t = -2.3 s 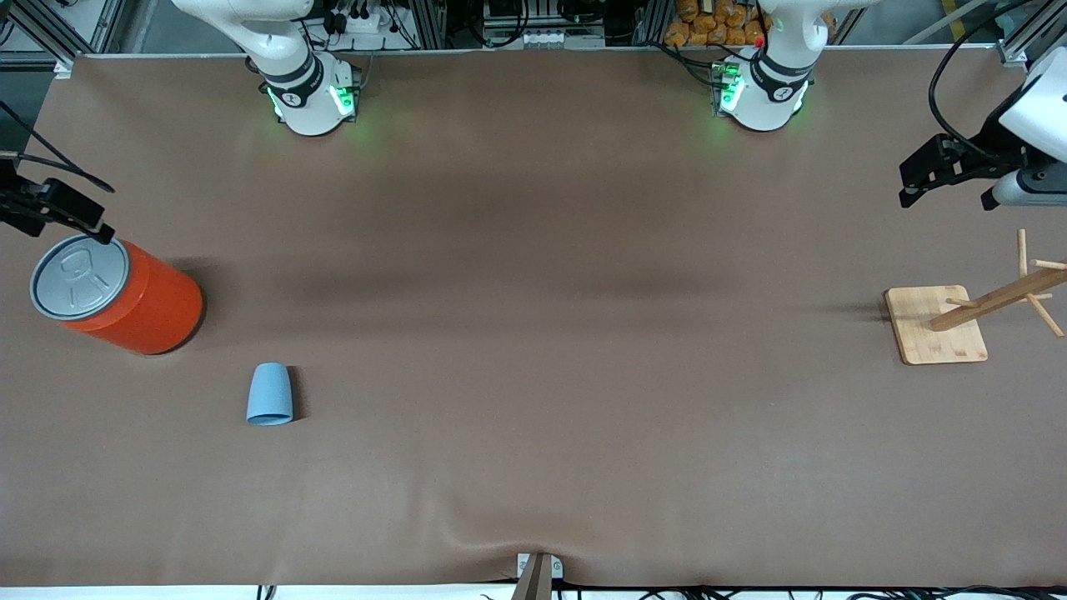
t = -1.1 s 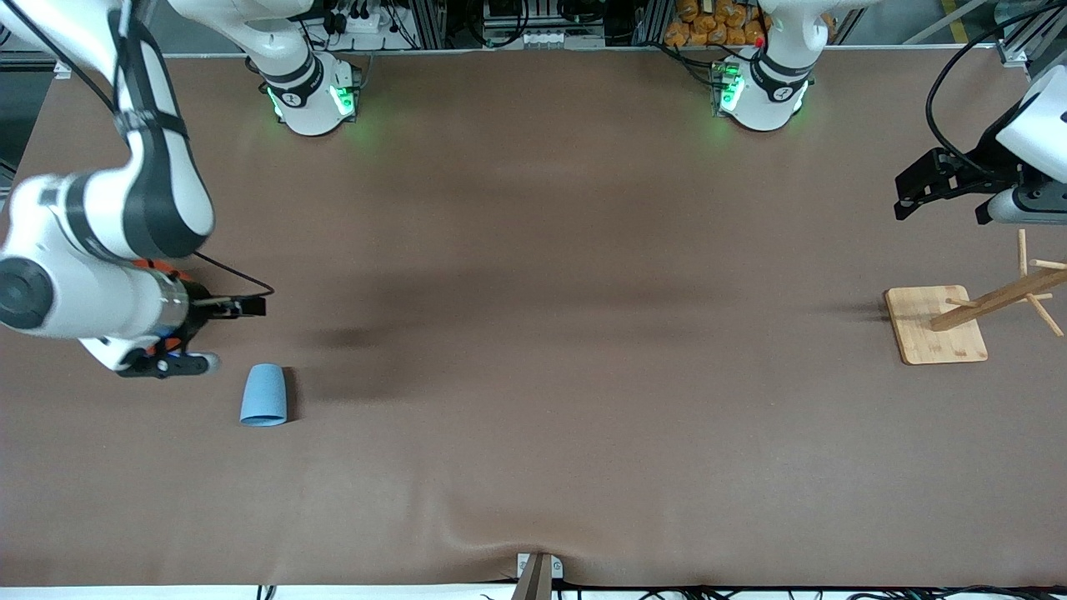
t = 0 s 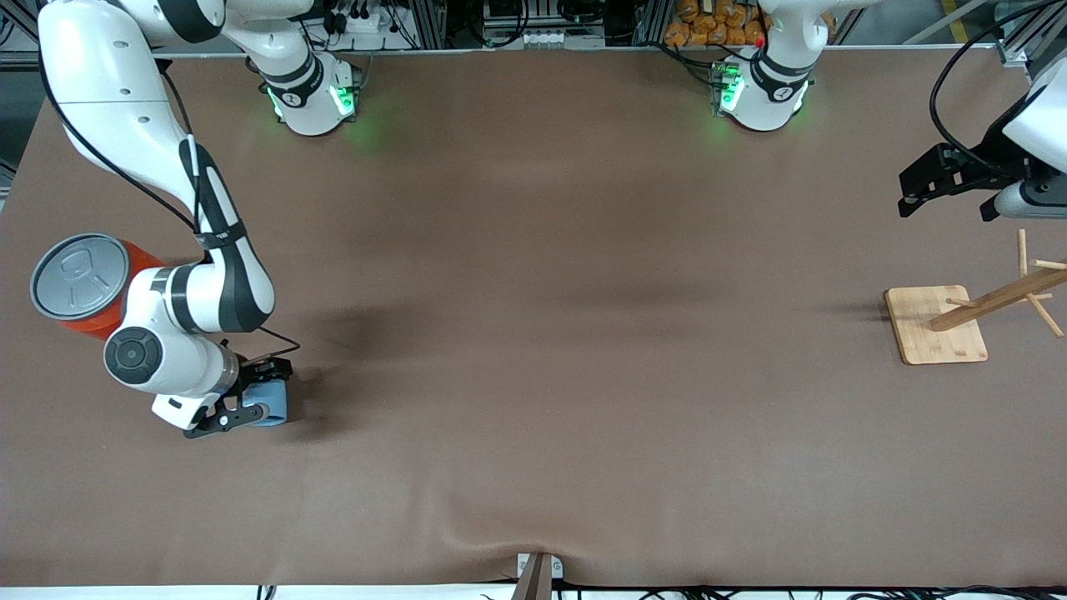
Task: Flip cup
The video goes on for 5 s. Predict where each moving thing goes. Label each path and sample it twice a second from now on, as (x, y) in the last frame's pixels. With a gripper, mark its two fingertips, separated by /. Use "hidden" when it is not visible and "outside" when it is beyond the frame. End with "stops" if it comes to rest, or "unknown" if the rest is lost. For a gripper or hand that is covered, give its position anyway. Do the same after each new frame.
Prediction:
light blue cup: (263, 395) (262, 396) (261, 398) (274, 399) (306, 399) (338, 400) (458, 360) (529, 329) (534, 326) (529, 343) (525, 359)
robot's left gripper: (903, 212)/(979, 215) (903, 212)/(979, 215) (906, 205)/(982, 208) (910, 203)/(986, 206) (913, 203)/(989, 205) (913, 203)/(989, 205) (876, 224)/(943, 229) (809, 275)/(860, 279) (730, 308)/(762, 310) (673, 323)/(697, 318) (645, 339)/(666, 331)
robot's right gripper: (235, 389)/(282, 376) (224, 398)/(271, 383) (236, 395)/(281, 384) (239, 404)/(276, 396) (251, 413)/(288, 397) (317, 405)/(350, 376) (421, 393)/(439, 355) (533, 341)/(532, 309) (535, 349)/(534, 320) (536, 354)/(537, 319) (482, 300)/(504, 258)

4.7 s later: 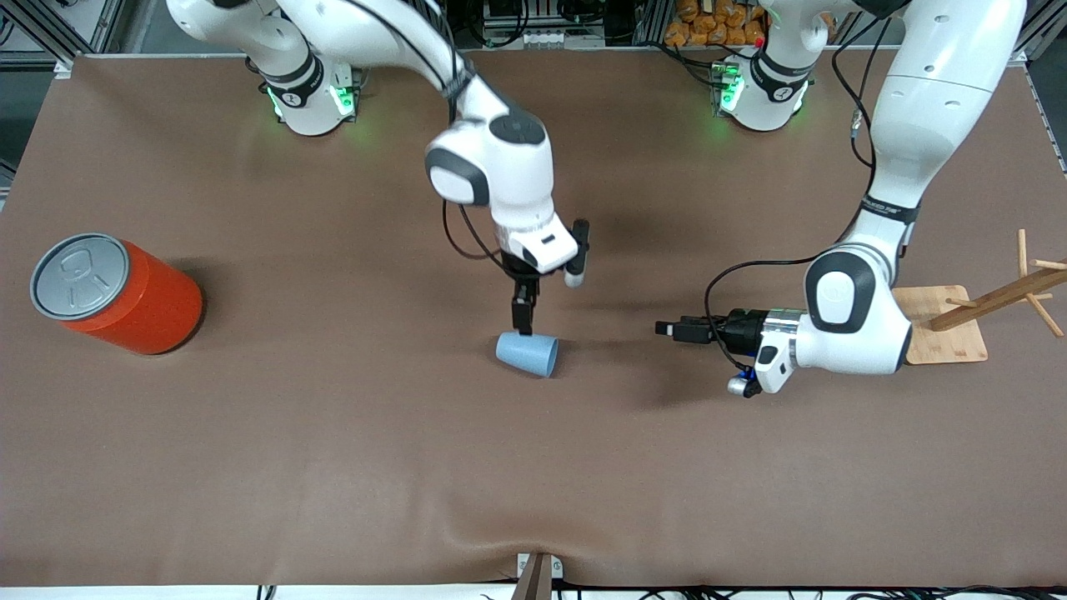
light blue cup: (527, 353) (523, 363) (523, 363) (523, 363) (523, 363) (523, 363) (523, 363) (526, 360) (609, 365) (705, 371) (800, 377)
robot's left gripper: (655, 328)/(678, 322) (642, 352)/(662, 343) (593, 380)/(614, 374) (553, 385)/(574, 380) (543, 379)/(561, 376) (535, 374)/(553, 372) (526, 364)/(542, 363) (530, 359)/(533, 359) (571, 369)/(573, 369) (718, 371)/(720, 371) (790, 371)/(792, 371)
robot's right gripper: (527, 334)/(534, 296) (402, 306)/(438, 263) (194, 295)/(255, 263) (107, 237)/(174, 227) (28, 212)/(94, 214) (16, 202)/(82, 206) (25, 191)/(89, 200) (35, 191)/(101, 198) (55, 212)/(122, 216) stops

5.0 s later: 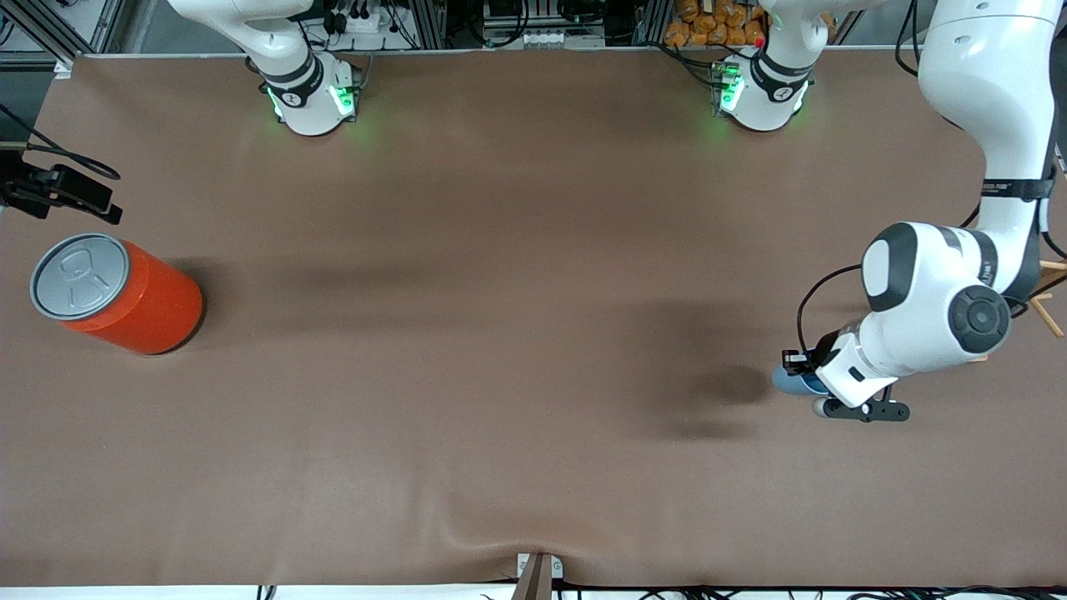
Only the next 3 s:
robot's left gripper: (790, 371)/(792, 371) (796, 362)/(799, 362) (793, 362)/(815, 363) (847, 330)/(906, 332) (884, 271)/(952, 272) (898, 253)/(969, 253) (897, 243)/(968, 242)

